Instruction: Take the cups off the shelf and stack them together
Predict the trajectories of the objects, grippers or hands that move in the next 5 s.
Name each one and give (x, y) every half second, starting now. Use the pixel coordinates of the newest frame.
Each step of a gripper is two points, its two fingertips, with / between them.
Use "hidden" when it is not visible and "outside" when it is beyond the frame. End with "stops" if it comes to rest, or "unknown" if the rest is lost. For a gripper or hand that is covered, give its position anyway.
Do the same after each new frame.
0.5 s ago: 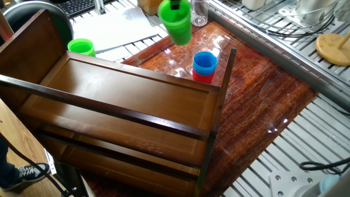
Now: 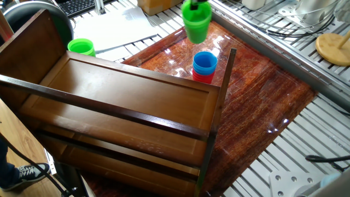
green plastic cup: (197, 20) (200, 24) (204, 28) (207, 32) (208, 36) (209, 41) (209, 45) (208, 45) (207, 46) (206, 55) (206, 59)
gripper: (193, 9)/(193, 9) (201, 14)/(201, 14) (207, 20)/(207, 19) (207, 21)/(207, 20) (206, 23)/(206, 23) (208, 29)/(208, 29) (208, 34)/(208, 34) (206, 37)/(206, 36) (205, 37)/(205, 34) (205, 38)/(205, 32) (205, 32)/(205, 31)

